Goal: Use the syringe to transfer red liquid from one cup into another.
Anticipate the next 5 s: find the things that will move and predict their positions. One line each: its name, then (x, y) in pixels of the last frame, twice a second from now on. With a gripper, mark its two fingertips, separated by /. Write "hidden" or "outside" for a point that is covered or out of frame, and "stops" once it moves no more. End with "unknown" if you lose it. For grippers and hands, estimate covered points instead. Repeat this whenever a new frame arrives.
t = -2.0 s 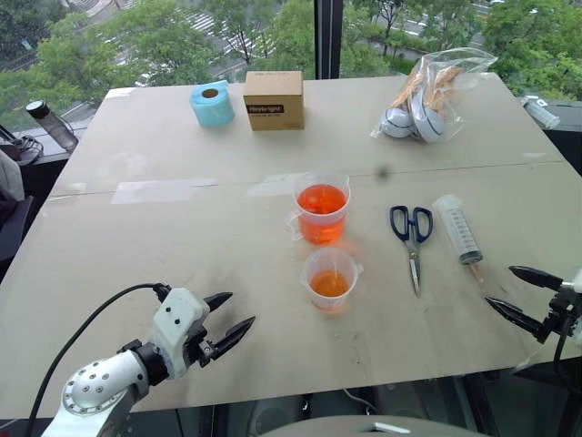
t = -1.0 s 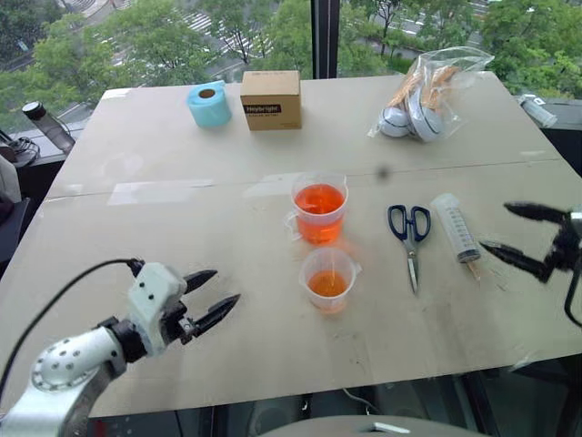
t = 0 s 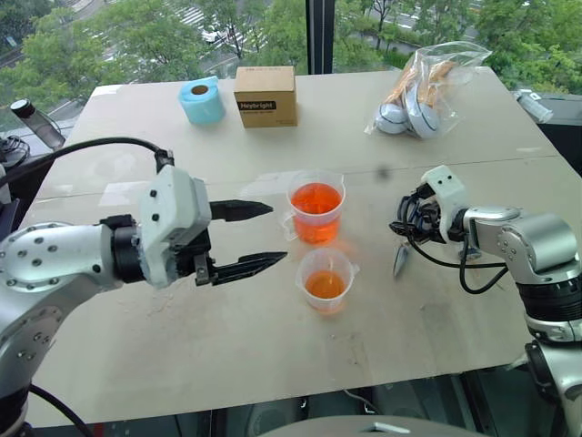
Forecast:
blue-handled scissors: (406, 232) (407, 231) (401, 226) (400, 230) (397, 221) (403, 204) (462, 150) (479, 174) (486, 180) stops
large clear plastic syringe: (458, 234) (458, 234) (455, 231) (450, 229) (451, 227) (453, 228) (457, 231) (451, 227) (450, 222) (443, 213) (436, 204)
left gripper: (274, 209)/(288, 253) (277, 214)/(291, 258) (283, 211)/(296, 256) (286, 210)/(300, 255) (287, 208)/(301, 252) (290, 203)/(303, 248) (307, 150)/(329, 194) (309, 150)/(332, 188) (304, 155)/(327, 192) (302, 160)/(324, 197) (300, 164)/(321, 203)
right gripper: (407, 204)/(389, 225) (417, 208)/(397, 229) (406, 208)/(387, 225) (406, 211)/(391, 224) (401, 208)/(388, 219) (407, 195)/(395, 203) (465, 140)/(450, 150) (487, 139)/(460, 158) (457, 159)/(441, 171) (443, 162)/(426, 177) (429, 166)/(412, 183)

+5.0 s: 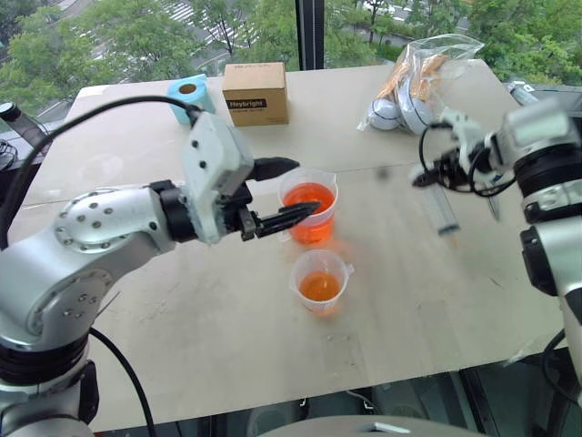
large clear plastic syringe: (436, 204) (363, 139) (319, 135) (310, 153) (307, 157) (308, 158) (313, 156) (316, 156) (319, 155) (312, 156) (303, 158)
left gripper: (300, 164)/(321, 203) (256, 47)/(281, 80) (259, 24)/(284, 49) (296, 84)/(313, 125) (308, 107)/(319, 144) (306, 108)/(316, 144) (309, 110)/(317, 138) (310, 109)/(318, 134) (308, 107)/(316, 127) (301, 109)/(309, 130) (293, 110)/(300, 134)
right gripper: (429, 166)/(412, 183) (373, 97)/(345, 110) (328, 95)/(299, 115) (314, 118)/(289, 141) (309, 122)/(286, 148) (307, 124)/(285, 150) (312, 122)/(287, 147) (315, 120)/(292, 146) (315, 117)/(291, 141) (307, 119)/(284, 143) (298, 121)/(276, 146)

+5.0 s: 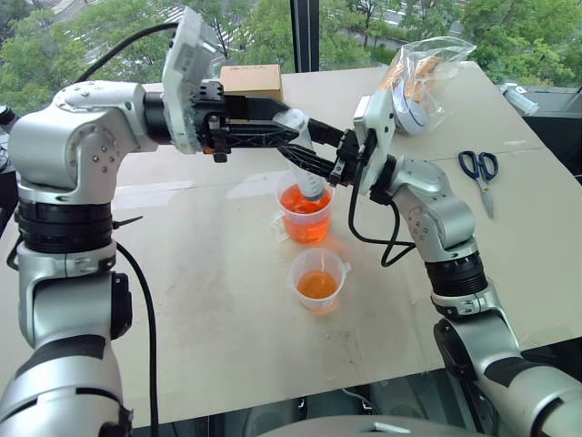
large clear plastic syringe: (303, 158) (287, 171) (291, 154) (292, 155) (294, 156) (296, 158) (299, 163) (305, 160) (306, 154) (304, 150) (283, 163)
left gripper: (293, 110)/(300, 134) (286, 94)/(299, 137) (276, 77)/(291, 117) (281, 90)/(291, 119) (286, 103)/(292, 121) (288, 106)/(295, 126) (295, 113)/(302, 132) (299, 111)/(306, 129) (299, 100)/(306, 117) (298, 92)/(306, 108) (279, 58)/(300, 90)
right gripper: (298, 121)/(276, 146) (280, 136)/(256, 162) (288, 114)/(263, 137) (290, 116)/(264, 139) (291, 117)/(266, 141) (293, 122)/(268, 145) (298, 128)/(275, 148) (304, 127)/(281, 147) (306, 123)/(283, 141) (306, 123)/(283, 140) (284, 138)/(261, 159)

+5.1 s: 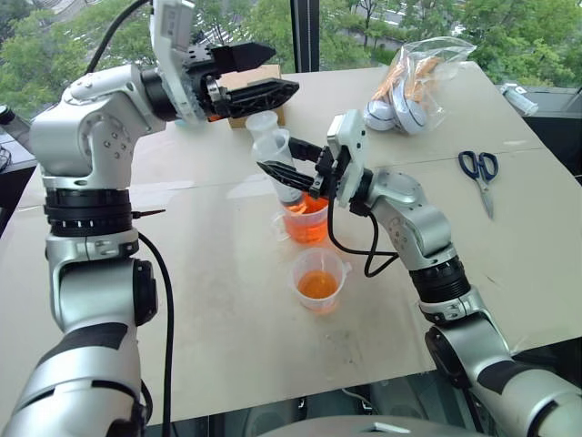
large clear plastic syringe: (279, 166) (291, 149) (307, 128) (331, 130) (322, 164) (313, 197) (308, 216) (312, 213) (316, 209) (367, 200) (426, 202)
left gripper: (276, 51)/(299, 86) (259, 38)/(283, 65) (242, 36)/(265, 60) (235, 83)/(252, 113) (269, 104)/(276, 144) (304, 125)/(300, 176) (326, 142)/(315, 196) (327, 148)/(319, 193) (328, 154)/(323, 189) (248, 177)/(259, 212) (136, 229)/(173, 237)
right gripper: (280, 141)/(256, 163) (294, 123)/(269, 142) (314, 101)/(285, 117) (347, 105)/(313, 123) (335, 137)/(303, 160) (323, 168)/(294, 197) (316, 187)/(289, 218) (319, 182)/(292, 211) (322, 177)/(295, 205) (380, 164)/(353, 185) (443, 162)/(417, 177)

